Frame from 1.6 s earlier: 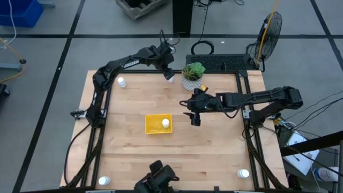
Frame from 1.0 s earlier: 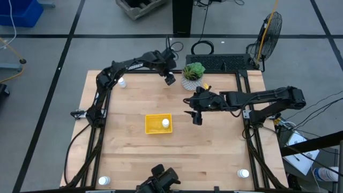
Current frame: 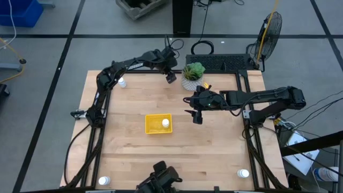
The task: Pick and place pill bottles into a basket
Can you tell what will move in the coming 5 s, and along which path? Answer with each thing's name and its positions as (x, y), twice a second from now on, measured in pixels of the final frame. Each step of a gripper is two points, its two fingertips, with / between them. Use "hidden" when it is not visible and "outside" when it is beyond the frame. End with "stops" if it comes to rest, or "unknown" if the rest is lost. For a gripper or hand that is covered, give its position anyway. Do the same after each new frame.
white pill bottle: hidden hidden (171, 78) hidden hidden hidden hidden hidden hidden hidden (162, 85)
robot's left gripper: (169, 70)/(173, 76) (169, 66)/(173, 72) (170, 69)/(174, 74) (168, 68)/(172, 75) (168, 70)/(172, 78) (168, 71)/(173, 78) (168, 71)/(173, 78) (168, 71)/(173, 79) (170, 73)/(172, 77) (166, 74)/(168, 78) (162, 78)/(164, 83)

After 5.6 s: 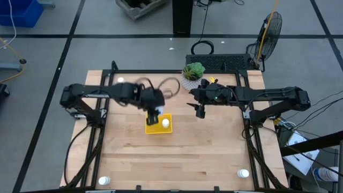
white pill bottle: (159, 110) (158, 121) (161, 125) (163, 127) (164, 128) (166, 129) stops
robot's left gripper: (159, 107)/(160, 113) (157, 117)/(158, 123) (160, 122)/(160, 127) (162, 124)/(162, 130) (164, 125)/(164, 131) (166, 126)/(166, 133) (167, 127)/(167, 133) (168, 122)/(168, 129) (158, 116)/(159, 122) (152, 113)/(153, 119) (152, 113)/(153, 119)
robot's right gripper: (187, 103)/(189, 93) (187, 103)/(189, 93) (187, 103)/(189, 93) (187, 103)/(189, 93) (187, 103)/(189, 93) (187, 103)/(189, 93) (187, 103)/(189, 93) (189, 104)/(190, 95) (196, 101)/(199, 93) (211, 130)/(214, 123) (215, 142)/(218, 135)

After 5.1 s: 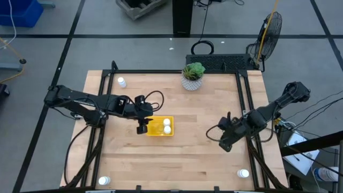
robot's right gripper: (220, 142)/(223, 136) (229, 157)/(234, 153) (238, 166)/(242, 162) (242, 173)/(249, 165) (244, 174)/(252, 165) (247, 175)/(256, 164) (241, 176)/(249, 165) (238, 175)/(246, 164) (239, 177)/(246, 167) (240, 178)/(248, 168) (242, 179)/(250, 169)

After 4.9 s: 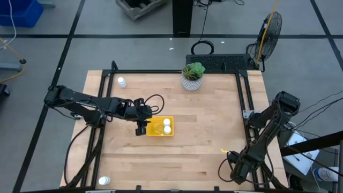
white pill bottle: hidden hidden hidden hidden (227, 155) (209, 142) (194, 134) (183, 129) (178, 124) (177, 118) (174, 118)
robot's left gripper: (150, 116)/(151, 121) (150, 116)/(151, 121) (150, 116)/(151, 121) (151, 117)/(152, 122) (154, 118)/(154, 124) (159, 119)/(159, 125) (162, 126)/(161, 132) (168, 122)/(166, 133) (171, 115)/(169, 127) stops
robot's right gripper: (242, 179)/(249, 169) (242, 179)/(250, 170) (244, 178)/(248, 174) (247, 172)/(251, 168) (232, 158)/(234, 153) (214, 144)/(215, 138) (201, 137)/(200, 130) (188, 133)/(187, 127) (184, 125)/(183, 118) (184, 120)/(183, 114) (181, 120)/(180, 113)

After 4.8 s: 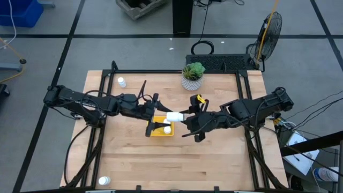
white pill bottle: (175, 117) (173, 121) (169, 122) (168, 124) (166, 127) (166, 123) stops
robot's left gripper: (173, 113)/(171, 125) (171, 119)/(168, 130) (168, 121)/(165, 132) (166, 121)/(164, 132) (167, 120)/(165, 131) (169, 118)/(168, 128) (167, 118)/(167, 129) (166, 121)/(166, 128) (167, 121)/(167, 131) (167, 122)/(166, 129) (168, 119)/(168, 127)
robot's right gripper: (181, 119)/(181, 113) (180, 122)/(179, 115) (176, 124)/(174, 118) (173, 129)/(172, 123) (172, 131)/(171, 125) (172, 125)/(171, 119) (173, 124)/(171, 118) (173, 124)/(171, 118) (173, 125)/(171, 119) (173, 126)/(171, 120) (172, 124)/(170, 112)

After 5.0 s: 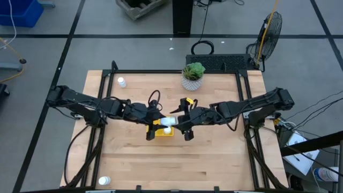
robot's right gripper: (172, 124)/(170, 112) (172, 113)/(175, 100) (186, 123)/(184, 108) (181, 124)/(179, 111) (174, 126)/(172, 114) (172, 126)/(169, 113) (170, 126)/(167, 114) (170, 125)/(168, 115) (169, 126)/(168, 118) stops

